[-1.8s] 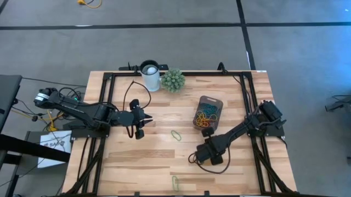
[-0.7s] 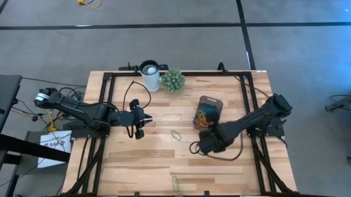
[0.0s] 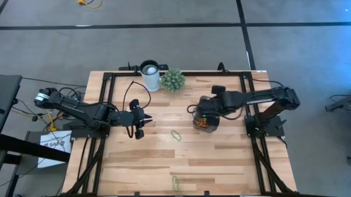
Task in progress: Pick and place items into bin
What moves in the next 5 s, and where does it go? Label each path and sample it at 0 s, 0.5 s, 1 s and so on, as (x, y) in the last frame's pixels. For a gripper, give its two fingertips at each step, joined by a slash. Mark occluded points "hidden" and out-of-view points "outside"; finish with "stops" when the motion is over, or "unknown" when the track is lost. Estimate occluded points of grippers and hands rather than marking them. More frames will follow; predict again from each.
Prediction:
robot's left gripper: (152, 118)/(152, 120) (151, 118)/(152, 120) (151, 118)/(152, 120) (151, 117)/(151, 120) (165, 130)/(166, 132) (179, 140)/(179, 142) (178, 136)/(179, 138) (179, 139)/(179, 141) (181, 141)/(181, 143) stops
robot's right gripper: (211, 104)/(211, 104) (212, 113)/(212, 113) (212, 115)/(212, 113) (212, 114)/(213, 111) (208, 131)/(207, 128) (202, 145)/(202, 142) (200, 141)/(200, 138) stops

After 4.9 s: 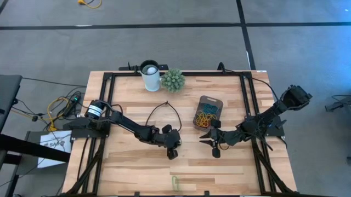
green rubber band: (178, 140) (178, 140) (178, 140) (178, 140) hidden hidden (177, 140) (177, 140) (177, 140) (181, 137) (189, 133)

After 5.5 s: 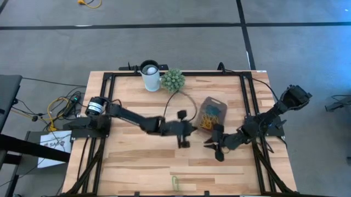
grey plastic bin: (211, 115) (219, 122) stops
green rubber band: (196, 130) (203, 121) (209, 122) (213, 124) (214, 125) (216, 125) stops
robot's left gripper: (196, 129)/(196, 129) (207, 117)/(207, 117) (208, 122)/(208, 122) (216, 125)/(216, 125) (218, 127)/(218, 127) (218, 127)/(217, 130) (189, 128)/(188, 132) (152, 127)/(152, 131) (158, 156)/(158, 160) (172, 170)/(171, 173) (175, 174)/(174, 178)
robot's right gripper: (203, 145)/(203, 143) (211, 155)/(211, 153) (207, 146)/(207, 143) (222, 153)/(221, 150) (226, 156)/(225, 152) (226, 156)/(225, 152) (225, 156)/(224, 153) (221, 153)/(221, 149) (208, 141)/(208, 138) (203, 146)/(203, 144) (203, 146)/(203, 143)

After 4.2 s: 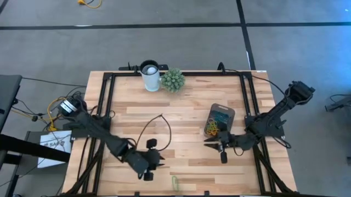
green rubber band: (175, 183) (175, 183) (175, 183) (175, 183) (175, 183) (178, 183) (175, 184) (174, 184) hidden (177, 148) (181, 141)
robot's left gripper: (164, 160)/(164, 164) (176, 174)/(174, 178) (175, 172)/(174, 176) (175, 173)/(174, 177) (176, 175)/(175, 179) (175, 174)/(175, 177) (174, 182)/(173, 186) (172, 177)/(172, 177) (169, 156)/(169, 156) (179, 142)/(179, 142) (181, 137)/(181, 137)
robot's right gripper: (204, 144)/(204, 141) (203, 147)/(203, 144) (202, 144)/(202, 141) (201, 144)/(201, 141) (202, 145)/(202, 142) (206, 153)/(205, 150) (206, 154)/(206, 151) (206, 154)/(206, 151) (205, 152)/(205, 149) (191, 143)/(192, 140) (181, 140)/(182, 137)

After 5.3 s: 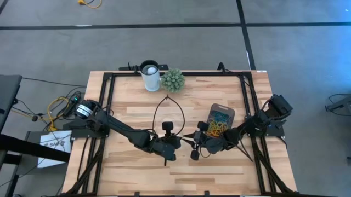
green rubber band: (181, 141) (181, 142) (182, 143) (183, 143) (184, 143) (185, 141) (199, 129) (213, 125) (217, 128) stops
robot's left gripper: (181, 137)/(181, 137) (180, 138)/(180, 138) (180, 140)/(180, 140) (183, 141)/(183, 141) (183, 141)/(183, 141) (183, 140)/(183, 141) (177, 130)/(178, 134) (173, 125)/(174, 128) (174, 121)/(175, 124) (174, 120)/(175, 123) (154, 106)/(155, 110)
robot's right gripper: (183, 138)/(183, 136) (183, 139)/(184, 137) (183, 141)/(184, 138) (183, 143)/(184, 140) (183, 141)/(183, 141) (185, 138)/(185, 138) (196, 124)/(196, 124) (221, 117)/(221, 117) (220, 125)/(220, 125) (217, 127)/(219, 125) (223, 121)/(225, 118)

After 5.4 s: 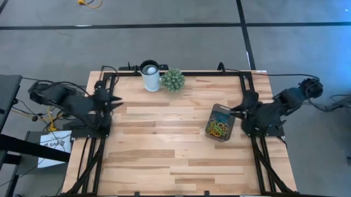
robot's left gripper: (123, 99)/(124, 103) (129, 119)/(128, 123) (125, 122)/(124, 125) (130, 127)/(129, 130) (135, 130)/(134, 133) stops
robot's right gripper: (230, 114)/(231, 111) (231, 128)/(229, 125) (234, 132)/(232, 129) (230, 135)/(228, 132) stops

